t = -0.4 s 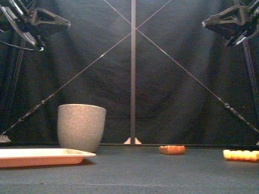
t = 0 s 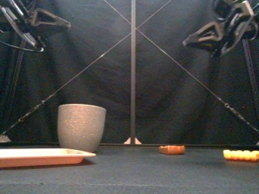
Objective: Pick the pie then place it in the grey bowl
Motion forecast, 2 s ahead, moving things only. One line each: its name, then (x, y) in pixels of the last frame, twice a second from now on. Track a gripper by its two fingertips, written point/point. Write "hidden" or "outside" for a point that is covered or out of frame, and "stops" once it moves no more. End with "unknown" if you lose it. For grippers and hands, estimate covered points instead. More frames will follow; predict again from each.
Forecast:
left gripper: (70, 26)/(69, 27) (69, 29)/(68, 31) (68, 33)/(66, 35) (67, 36)/(65, 38) (66, 38)/(65, 39)
right gripper: (183, 43)/(184, 45) (152, 94)/(159, 105) (154, 121)/(167, 132) (158, 141)/(174, 149) (162, 147)/(179, 150)

